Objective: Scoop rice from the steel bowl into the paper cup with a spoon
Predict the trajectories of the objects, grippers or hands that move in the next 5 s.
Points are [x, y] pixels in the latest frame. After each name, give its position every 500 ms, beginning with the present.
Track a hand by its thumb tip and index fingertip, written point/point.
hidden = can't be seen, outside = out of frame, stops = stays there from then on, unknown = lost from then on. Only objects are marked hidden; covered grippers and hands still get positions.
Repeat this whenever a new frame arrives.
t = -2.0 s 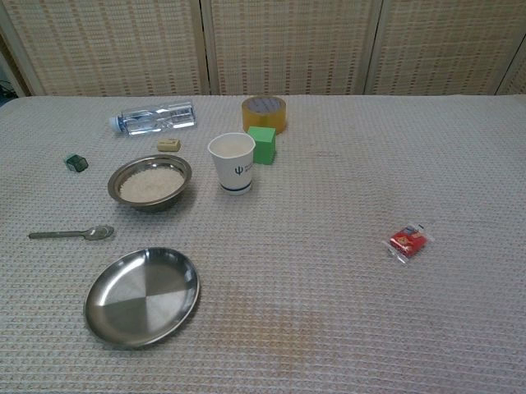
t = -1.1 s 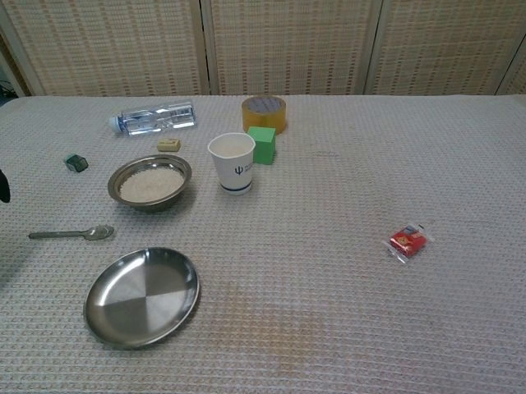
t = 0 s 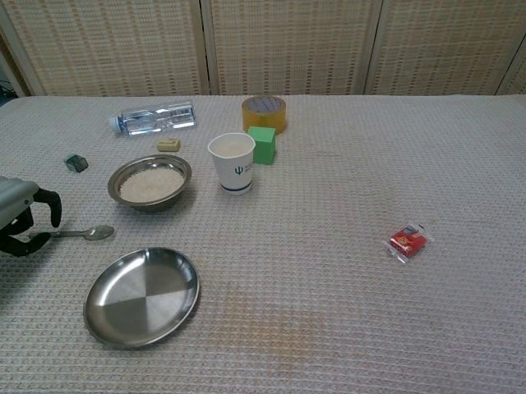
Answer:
metal spoon: [75, 234] [75, 234] [72, 234] [67, 232] [57, 201] [72, 159] [98, 150] [112, 161] [122, 170] [130, 174] [122, 167]
left robot hand: [48, 235]/[56, 226] [53, 240]/[59, 231] [52, 239]/[57, 231] [47, 235]/[52, 227] [33, 202]/[38, 194] [44, 155]/[48, 148] [72, 144]/[79, 135] [89, 154]/[96, 145] [98, 163]/[106, 155] [105, 168]/[112, 160] [96, 165]/[101, 156]

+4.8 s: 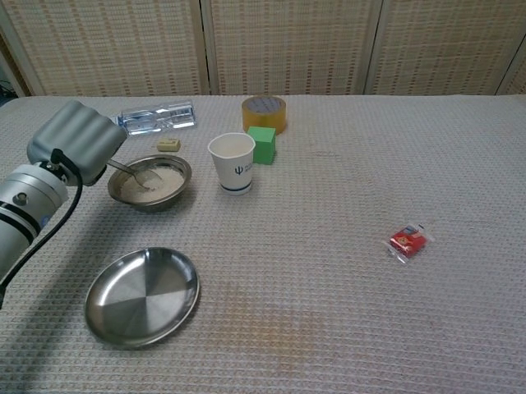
metal spoon: [131, 171] [109, 162] [125, 149] [149, 135] [188, 130] [202, 135] [210, 130] [215, 123] [213, 120] [192, 116] [161, 195]
left robot hand: [104, 167]/[110, 158] [84, 162]/[86, 152] [99, 150]/[101, 141] [121, 137]/[124, 130] [160, 129]/[163, 122] [176, 132]/[180, 123] [187, 125]/[193, 116] [196, 117]/[204, 109] [192, 114]/[200, 106] [166, 112]/[173, 103] [134, 194]/[140, 186]

